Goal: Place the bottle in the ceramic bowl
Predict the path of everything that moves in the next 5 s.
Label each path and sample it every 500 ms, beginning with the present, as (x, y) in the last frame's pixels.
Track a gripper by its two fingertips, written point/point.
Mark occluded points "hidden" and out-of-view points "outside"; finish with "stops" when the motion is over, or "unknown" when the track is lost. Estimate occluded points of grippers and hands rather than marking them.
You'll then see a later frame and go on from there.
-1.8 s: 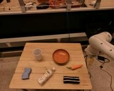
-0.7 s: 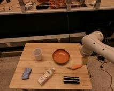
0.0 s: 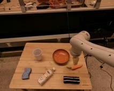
robot's right gripper: (74, 64)/(69, 52) (70, 64)/(64, 53) (67, 65)/(61, 53) (64, 66)/(56, 55) (63, 67)/(55, 56) (62, 68)/(53, 58) (60, 69)/(50, 60) (59, 70)/(48, 63) (57, 73)/(46, 67) (54, 74)/(43, 69) (54, 75)/(42, 70)

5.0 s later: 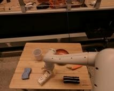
plastic bottle with white label: (46, 76) (46, 76) (45, 77) (44, 77) (44, 75) (44, 72) (45, 68) (47, 63) (51, 59) (54, 57) (55, 55)
robot's right gripper: (54, 75)/(42, 70) (53, 75)/(42, 70) (52, 75)/(41, 70) (50, 74)/(43, 72) (46, 72)/(45, 71) (46, 69)/(46, 68) (47, 65)/(47, 64) (50, 60)/(49, 60) (54, 57)/(53, 57) (56, 54)/(55, 54) (57, 54)/(56, 53)

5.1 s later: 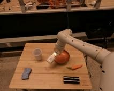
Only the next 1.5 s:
plastic bottle with white label: (55, 55) (56, 55) (57, 55) (58, 55)
robot's right gripper: (58, 54)/(55, 52) (62, 55)/(53, 50) (62, 55)/(53, 49) (62, 54)/(54, 49)

